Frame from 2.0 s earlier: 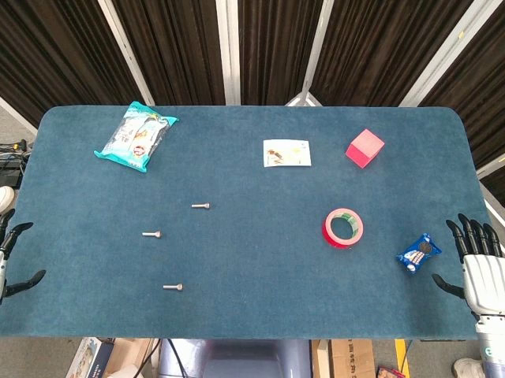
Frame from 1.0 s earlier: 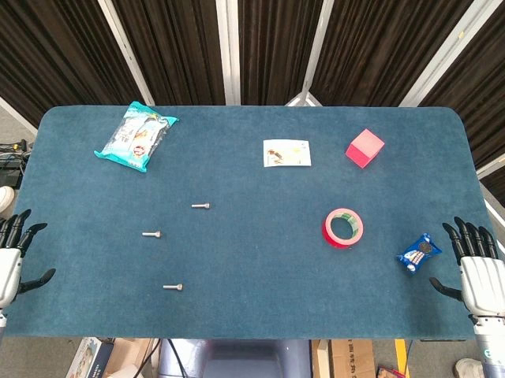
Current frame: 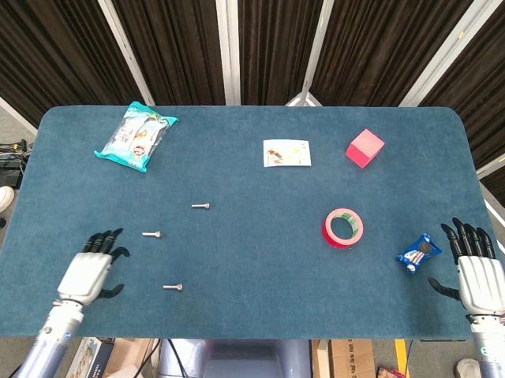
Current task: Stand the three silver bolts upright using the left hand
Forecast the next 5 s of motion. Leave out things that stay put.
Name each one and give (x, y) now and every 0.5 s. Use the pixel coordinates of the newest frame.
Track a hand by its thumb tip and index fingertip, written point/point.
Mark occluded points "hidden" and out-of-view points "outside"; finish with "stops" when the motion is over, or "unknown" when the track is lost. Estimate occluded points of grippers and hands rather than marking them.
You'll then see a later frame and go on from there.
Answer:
silver bolt: (173, 287) (173, 287) (173, 287) (173, 287) (173, 287) (173, 287) (172, 287) (165, 272) hidden hidden hidden
left robot hand: (122, 285)/(129, 255) (151, 291)/(158, 267) (160, 292)/(166, 275) (164, 289)/(167, 280) (165, 289)/(168, 283) (166, 290)/(169, 284) (166, 288)/(168, 283) (161, 274)/(163, 269) (160, 267)/(164, 261) (173, 269)/(178, 265) (184, 271)/(189, 267)

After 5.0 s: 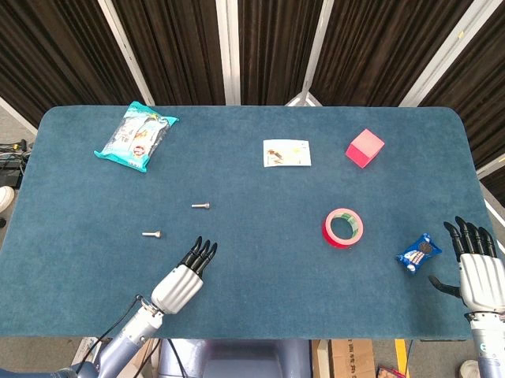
left robot hand: (184, 271)/(189, 267) (185, 272)/(189, 268) (183, 272)/(190, 266) (170, 265)/(182, 251) (143, 244)/(157, 219) (138, 234)/(142, 209) (143, 233)/(145, 215) (144, 234)/(146, 220) (146, 236)/(147, 228) stops

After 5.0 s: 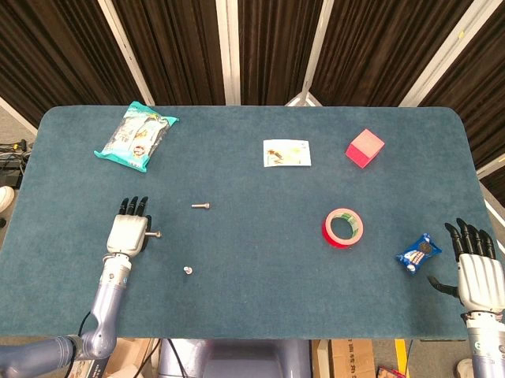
silver bolt: (151, 234) (151, 232) hidden (137, 218) (132, 224) (129, 224) (130, 225) (132, 225) (132, 224) hidden hidden
left robot hand: (148, 236)/(148, 231) (146, 234)/(148, 228) (140, 224)/(144, 219) (134, 218)/(139, 214) (128, 221)/(133, 219) (125, 221)/(130, 219) (126, 223)/(132, 220) (128, 224)/(133, 220) (126, 224)/(139, 215) (135, 220)/(150, 206) (157, 211)/(165, 192)

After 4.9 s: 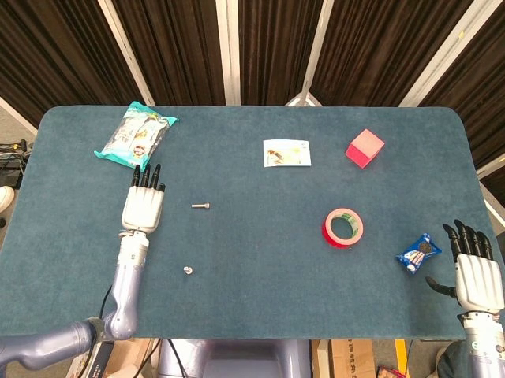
left robot hand: (151, 211)/(161, 191) (178, 212)/(179, 195) (184, 209)/(186, 193) (187, 210)/(189, 197) (192, 210)/(194, 200) (196, 209)/(198, 203) (196, 209)/(198, 204) (196, 210)/(197, 205) (195, 206)/(197, 200) (190, 202)/(195, 198) (187, 200)/(193, 198)

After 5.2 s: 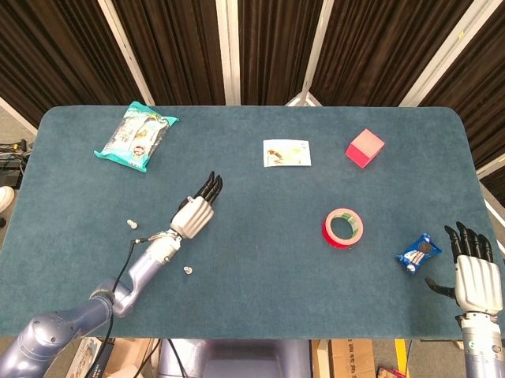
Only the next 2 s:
left robot hand: (187, 200)/(193, 198) (188, 201)/(196, 196) (194, 211)/(211, 198) (163, 213)/(172, 182) (85, 213)/(83, 183)

